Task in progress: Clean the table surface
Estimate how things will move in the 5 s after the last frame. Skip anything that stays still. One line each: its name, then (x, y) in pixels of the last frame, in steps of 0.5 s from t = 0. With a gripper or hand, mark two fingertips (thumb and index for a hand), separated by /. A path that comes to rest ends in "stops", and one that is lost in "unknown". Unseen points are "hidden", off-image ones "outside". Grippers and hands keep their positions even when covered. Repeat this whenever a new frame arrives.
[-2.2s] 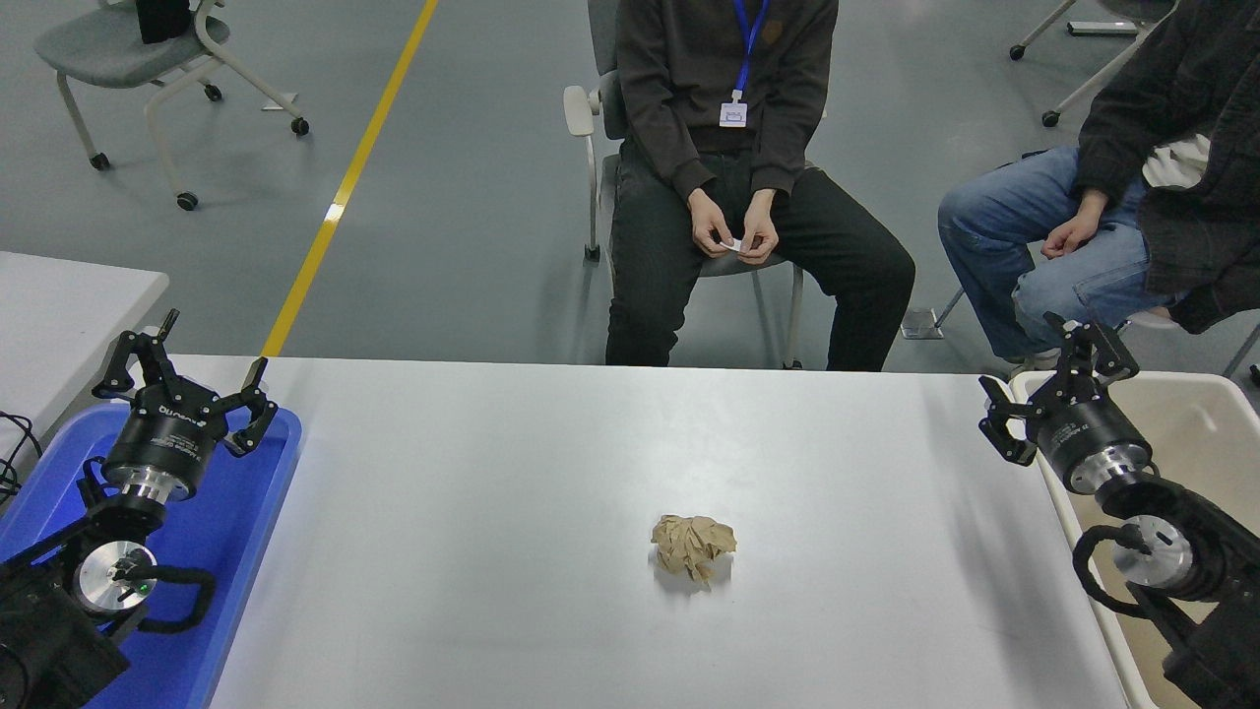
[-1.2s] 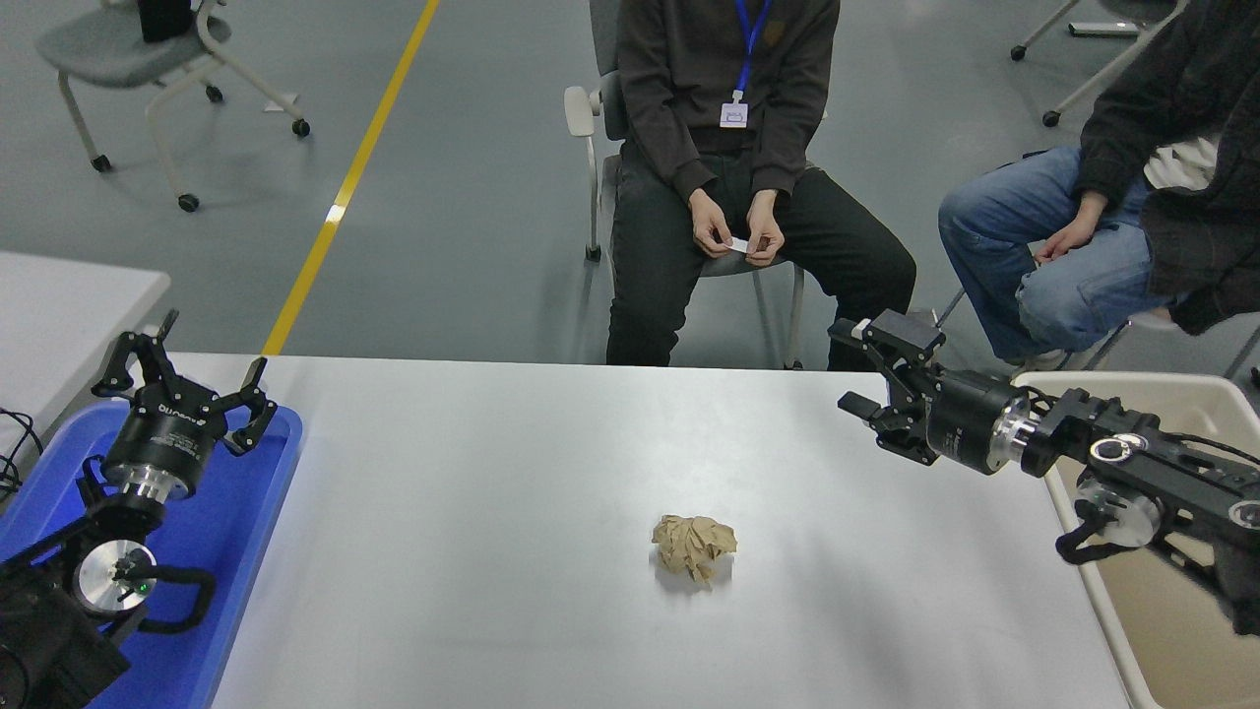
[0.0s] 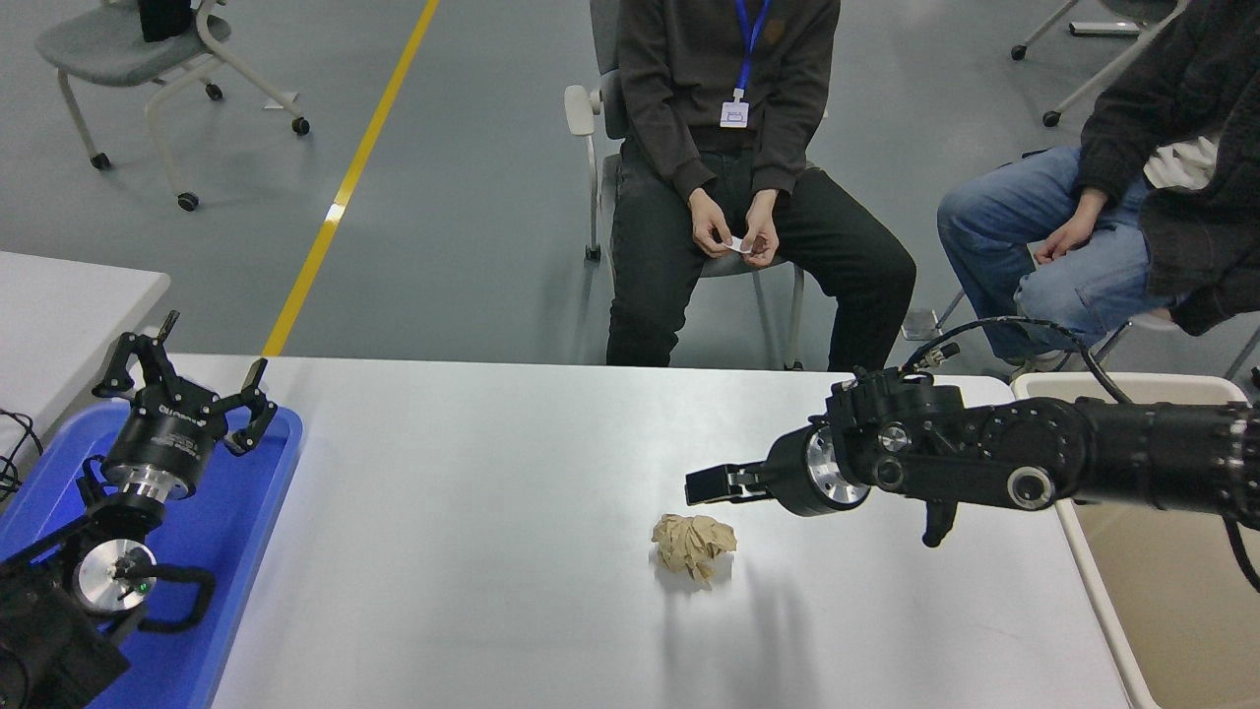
crumpled brown paper ball: (693, 546) (693, 546) (693, 546) (692, 546) (692, 544) (693, 542) (690, 530) (688, 480) (724, 432) (794, 389) (918, 347)
left hand: (732, 240)/(724, 250) (732, 240)/(724, 250) (732, 240)/(724, 250) (732, 240)/(724, 250) (732, 240)/(724, 250) (732, 240)/(724, 250) (732, 240)/(725, 250) (732, 240)/(727, 250) (732, 232)/(731, 244) (744, 210)/(744, 223) (743, 210)/(745, 223)
hand of person in jeans: (1045, 246)/(1036, 260) (1045, 246)/(1036, 260) (1045, 246)/(1036, 260) (1045, 246)/(1036, 260) (1045, 246)/(1036, 260) (1045, 246)/(1036, 260) (1045, 246)/(1036, 260) (1046, 246)/(1036, 260) (1098, 245)/(1075, 260) (1117, 245)/(1090, 261) (1062, 193)/(1031, 198)
robot's right gripper: (681, 498)/(751, 494) (657, 523)/(728, 512) (645, 544)/(714, 529) (642, 550)/(711, 535) (652, 541)/(705, 528) (661, 552)/(703, 540) (676, 545)/(676, 545) (673, 492)/(673, 492) (705, 439)/(705, 439) (771, 394)/(771, 394) (893, 344)/(893, 344)

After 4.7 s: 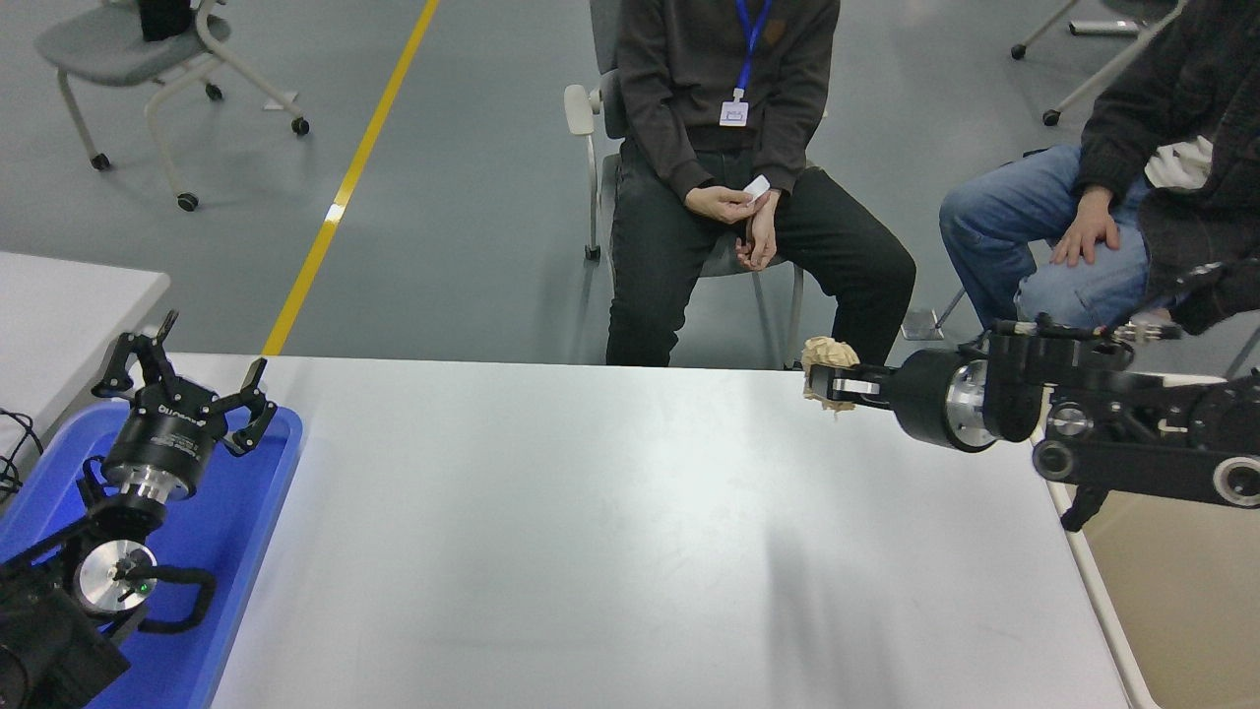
crumpled brown paper ball: (831, 372) (977, 329) (1156, 344) (1254, 370) hidden hidden hidden (1225, 517) (1212, 519) (1221, 512) hidden
left hand: (752, 197)/(752, 211) (736, 218)/(740, 232) (732, 238)/(729, 250) stops
right hand: (750, 242)/(752, 264) (750, 236)/(738, 254) (749, 238)/(740, 255) (744, 239)/(736, 255) (745, 241)/(735, 256) (746, 242)/(736, 256) (746, 242)/(736, 256) (746, 242)/(736, 256) (746, 242)/(736, 256) (757, 218)/(750, 230) (820, 68)/(837, 70)
hand of person in jeans: (1116, 246)/(1089, 262) (1025, 156)/(991, 155) (1033, 188)/(1012, 187) (1073, 240)/(1057, 238) outside outside outside outside outside outside outside
robot's right gripper: (814, 375)/(814, 375) (959, 329)/(959, 329) (1141, 335)/(1141, 335) outside outside outside (1252, 518)/(1252, 518) (1209, 515)/(1209, 515) (1196, 520)/(1196, 520) (1173, 489)/(1258, 531) (1179, 483)/outside

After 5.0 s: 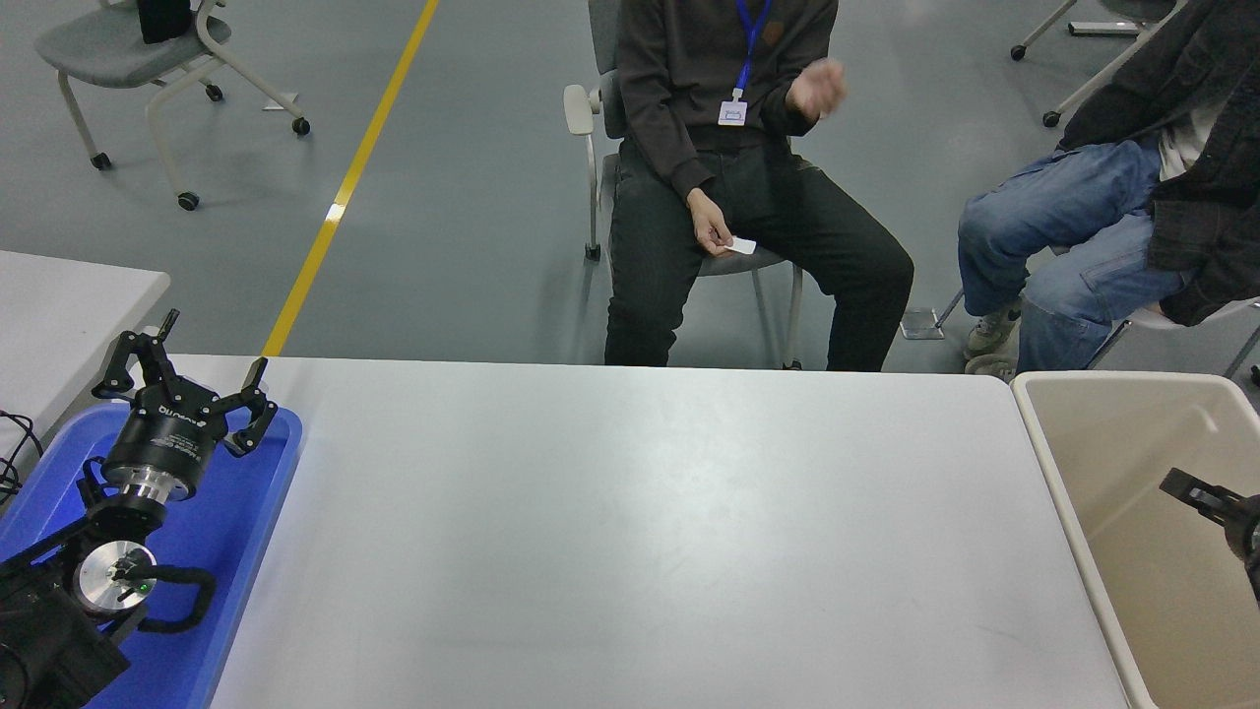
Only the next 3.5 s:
right hand: (821, 65)/(839, 67) outside outside outside outside outside (781, 197)/(792, 209) (746, 234)/(748, 250)
robot's right gripper: (1179, 482)/outside (1210, 463)/outside (1237, 391)/outside (1215, 337)/(1188, 410) (1151, 304)/(1079, 363) (1094, 300)/(1014, 349) (1062, 311)/(984, 356) (1059, 316)/(982, 362)

